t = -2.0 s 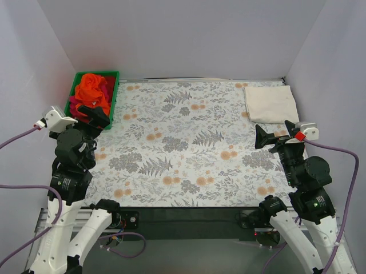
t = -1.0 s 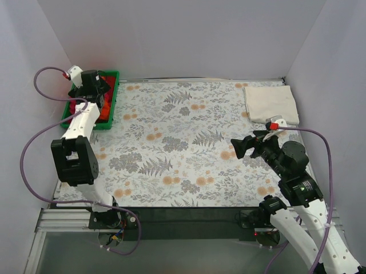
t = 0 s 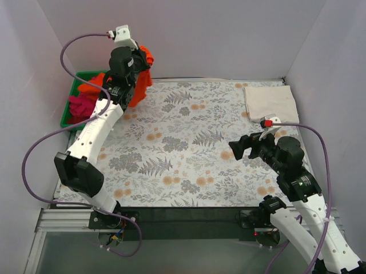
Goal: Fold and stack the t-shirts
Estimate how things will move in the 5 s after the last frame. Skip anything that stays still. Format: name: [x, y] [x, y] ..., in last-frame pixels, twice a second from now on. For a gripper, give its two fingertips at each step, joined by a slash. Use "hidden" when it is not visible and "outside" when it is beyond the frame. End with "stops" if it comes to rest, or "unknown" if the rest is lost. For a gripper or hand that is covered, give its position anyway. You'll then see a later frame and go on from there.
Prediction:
orange t-shirt: [125, 81] [185, 113] [177, 141] [175, 141] [174, 141] [176, 141] [181, 140] [179, 89] [173, 91] [183, 131] [189, 147]
robot's left gripper: [142, 52]/[144, 52] [153, 57]/[155, 56] [127, 126]/[144, 118] [144, 162]/[158, 157] [155, 166]/[165, 164] [160, 165]/[162, 165] [154, 164]/[156, 164] [126, 77]/[128, 77] [98, 56]/[101, 56] [104, 53]/[107, 54] [146, 107]/[148, 108]
robot's right gripper: [229, 142]/[249, 134] [230, 138]/[251, 131] [221, 149]/[237, 144] [221, 155]/[234, 153] [222, 151]/[234, 150] [230, 140]/[242, 141] [233, 140]/[235, 140] [238, 77]/[239, 77] [259, 67]/[260, 66] [275, 64]/[277, 63] [243, 105]/[244, 104]

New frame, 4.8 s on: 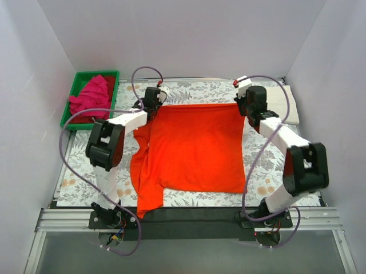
orange t-shirt: [189, 150] [189, 143] [190, 139] [190, 139] [191, 140] [189, 143] stops
robot's left gripper: [146, 107]/[148, 108] [142, 85]/[150, 89] [130, 104]/[147, 103] [128, 154]/[142, 151] [130, 159]/[135, 157] [120, 167]/[128, 161] [117, 150]/[130, 141] [119, 154]/[132, 147] [119, 151]/[132, 144] stops
robot's right gripper: [243, 105]/[244, 104] [242, 94]/[247, 92] [237, 103]/[249, 102] [231, 142]/[238, 143] [239, 153]/[245, 154] [244, 157]/[251, 160] [187, 163]/[191, 158] [171, 188]/[172, 186] [187, 174]/[187, 173] [179, 176]/[180, 174] [177, 189]/[178, 186]

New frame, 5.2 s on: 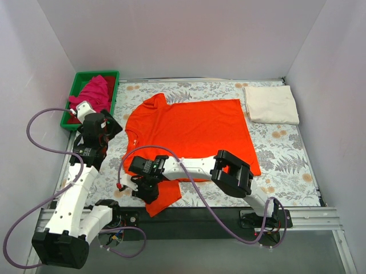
orange t-shirt: [188, 147] [188, 147] [188, 147] [188, 149] [188, 152] [188, 152] [187, 158] [186, 165] stops
robot's left gripper: [102, 132]/[116, 123] [116, 136]/[130, 128] [128, 158]/[141, 151] [128, 172]/[138, 165] [124, 151]/[136, 142] [133, 132]/[142, 128] [129, 145]/[138, 141] [126, 151]/[137, 144] [150, 125]/[156, 123] [158, 116]/[164, 116] [170, 109]/[183, 111]
robot's right gripper: [148, 203]/[148, 201] [174, 164]/[177, 157] [229, 164]/[238, 162] [231, 169]/[240, 169] [229, 142]/[236, 142] [222, 128]/[227, 128] [225, 142]/[230, 142] [229, 148]/[235, 149] [227, 143]/[233, 143] [226, 147]/[232, 146] [223, 143]/[229, 143]

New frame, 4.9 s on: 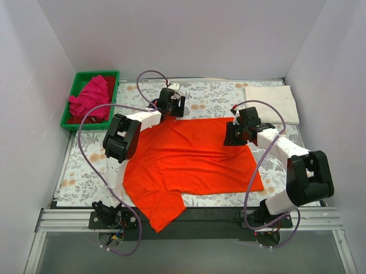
robot's left gripper: [171, 109]/[182, 111] [152, 104]/[163, 102] [133, 126]/[142, 123] [121, 136]/[133, 131] [120, 127]/[136, 124] [121, 128]/[136, 125] [118, 130]/[133, 127] [127, 121]/[135, 119] [124, 120]/[135, 118] [121, 118]/[131, 115] [122, 122]/[131, 119]
robot's right gripper: [223, 144]/[229, 144] [219, 133]/[224, 132] [220, 127]/[226, 126] [225, 122]/[231, 122] [235, 118]/[241, 117] [235, 116]/[241, 114] [237, 114]/[237, 114] stops

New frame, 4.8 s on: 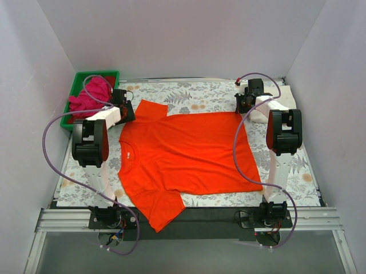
orange t-shirt: [184, 157] [184, 156] [183, 154] [182, 151] [182, 148] [181, 154] [181, 158] stops
robot's left gripper: [122, 122]/[131, 120] [128, 120]/[130, 119] [128, 111]/[130, 110] [129, 110]/[130, 110] [125, 110]/[126, 109] [124, 124]/[126, 123] [126, 132]/[127, 131] [123, 139]/[130, 136] [119, 116]/[133, 110] [128, 121]/[138, 119] [134, 117]/[139, 116]
robot's right gripper: [236, 112]/[237, 112] [236, 112]/[237, 112] [238, 104]/[239, 103] [238, 101]/[239, 101] [242, 101]/[243, 101] [245, 115]/[245, 115] [246, 123]/[247, 123] [243, 130]/[249, 131] [231, 114]/[240, 115] [186, 114]/[193, 113] [171, 120]/[176, 120]

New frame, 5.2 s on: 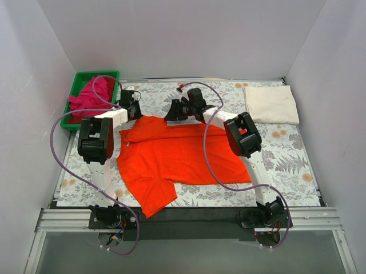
robot's left gripper: [139, 116]/[141, 116] [139, 117]/[141, 117] [135, 122]/[137, 121] [136, 137]/[137, 136] [141, 163]/[143, 161] [143, 167]/[144, 165] [145, 170]/[146, 169] [149, 172]/[150, 171] [150, 175]/[152, 173] [143, 164]/[155, 158] [145, 168]/[150, 164]
robot's right gripper: [164, 120]/[170, 119] [164, 121]/[164, 121] [163, 122]/[164, 122] [163, 139]/[164, 139] [165, 145]/[166, 145] [167, 150]/[168, 149] [169, 151]/[170, 151] [170, 151]/[171, 150] [170, 152]/[173, 150] [176, 144]/[183, 137] [197, 142]/[205, 137]

